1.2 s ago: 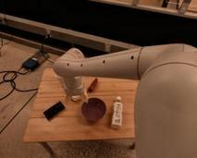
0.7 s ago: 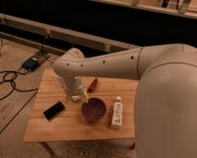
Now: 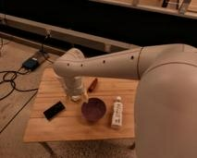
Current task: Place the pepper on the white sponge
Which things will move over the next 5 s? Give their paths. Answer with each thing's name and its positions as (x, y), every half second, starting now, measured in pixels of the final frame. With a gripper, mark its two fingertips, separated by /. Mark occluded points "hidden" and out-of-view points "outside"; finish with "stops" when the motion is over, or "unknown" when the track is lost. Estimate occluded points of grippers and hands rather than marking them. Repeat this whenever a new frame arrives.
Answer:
red pepper: (93, 85) (93, 85) (93, 85) (93, 85) (93, 85) (93, 85) (93, 85) (93, 85) (93, 85) (92, 85) (87, 84)
robot's right gripper: (69, 104)/(88, 102) (69, 104)/(88, 102) (69, 104)/(88, 102) (80, 94)/(98, 94) (84, 84)/(100, 85) (85, 81)/(100, 83) (85, 83)/(99, 84) (86, 85)/(100, 87) (87, 86)/(100, 88) (93, 87)/(95, 88) (91, 85)/(92, 85)

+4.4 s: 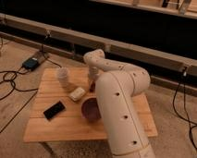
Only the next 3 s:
red pepper: (93, 85) (88, 85) (83, 84) (81, 86) (79, 89) (77, 91) (76, 92)
robot's right gripper: (92, 87)/(96, 88) (92, 85)/(93, 86) (84, 86)/(86, 86) (78, 90)/(79, 90) (78, 92)/(79, 92) (77, 93)/(81, 92) (70, 93)/(86, 91)

